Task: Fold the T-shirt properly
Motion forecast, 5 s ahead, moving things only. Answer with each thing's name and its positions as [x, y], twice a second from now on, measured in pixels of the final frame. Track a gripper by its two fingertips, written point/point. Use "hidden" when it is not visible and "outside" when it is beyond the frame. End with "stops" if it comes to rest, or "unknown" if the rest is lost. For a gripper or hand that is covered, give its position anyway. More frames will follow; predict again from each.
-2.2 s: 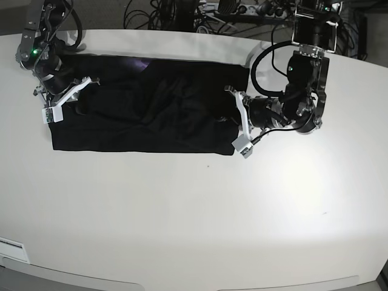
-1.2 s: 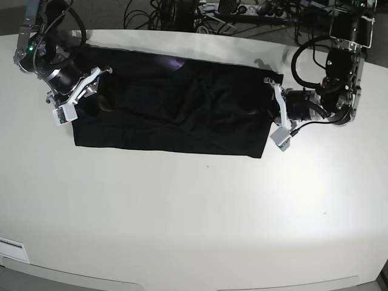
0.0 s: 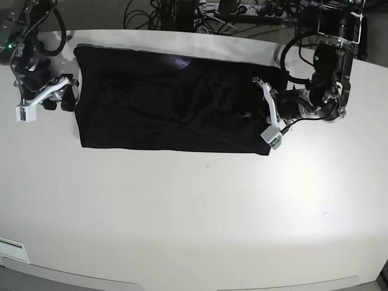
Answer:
black T-shirt with sun print: [178, 102] [179, 102] [181, 102] [149, 114] [117, 125] [140, 125] [162, 123] [173, 120] [176, 118] [178, 120] [188, 124]
robot's left gripper: [235, 110]/[235, 109] [236, 109]/[235, 109] [235, 109]/[234, 109] [233, 142]/[227, 133] [234, 124]/[228, 115] [234, 123]/[228, 114] [234, 123]/[228, 114] [231, 121]/[230, 119] [188, 107]/[188, 106] [157, 71]/[157, 71] [200, 83]/[200, 83]
robot's right gripper: [74, 112]/[57, 110] [101, 95]/[91, 93] [120, 96]/[116, 97] [65, 111]/[61, 111] [70, 140]/[66, 141] [125, 138]/[121, 141] [190, 116]/[170, 130] [220, 135]/[215, 142] [162, 188]/[161, 189] [141, 164]/[141, 165] [122, 138]/[121, 138]

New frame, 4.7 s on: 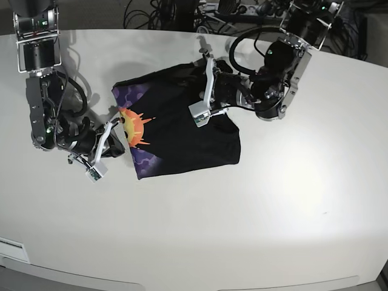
black T-shirt with sun print: [179, 122] [195, 125] [196, 119] [196, 113] [184, 124] [186, 126] stops
robot's left gripper: [174, 77]/[174, 77] [208, 83]/[208, 83] [205, 69]/[205, 69] [210, 89]/[209, 89] [222, 122]/[222, 122] [228, 149]/[228, 148] [229, 173]/[229, 173] [208, 162]/[208, 162] [205, 137]/[205, 136] [203, 145]/[203, 144] [207, 138]/[206, 138]
robot's right gripper: [127, 152]/[126, 152] [118, 168]/[117, 168] [166, 184]/[165, 185] [170, 138]/[169, 139] [132, 111]/[131, 111] [156, 105]/[155, 105] [165, 99]/[164, 100] [167, 115]/[166, 115] [169, 94]/[168, 94] [170, 93]/[169, 94] [131, 115]/[130, 116]

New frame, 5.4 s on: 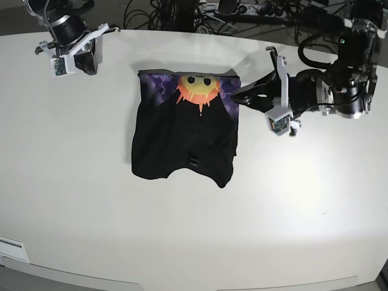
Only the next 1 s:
robot's left gripper: [232, 96]/[232, 95] [248, 15]/[248, 15] outside
robot's right gripper: [98, 75]/[97, 75] [98, 21]/[97, 21] outside

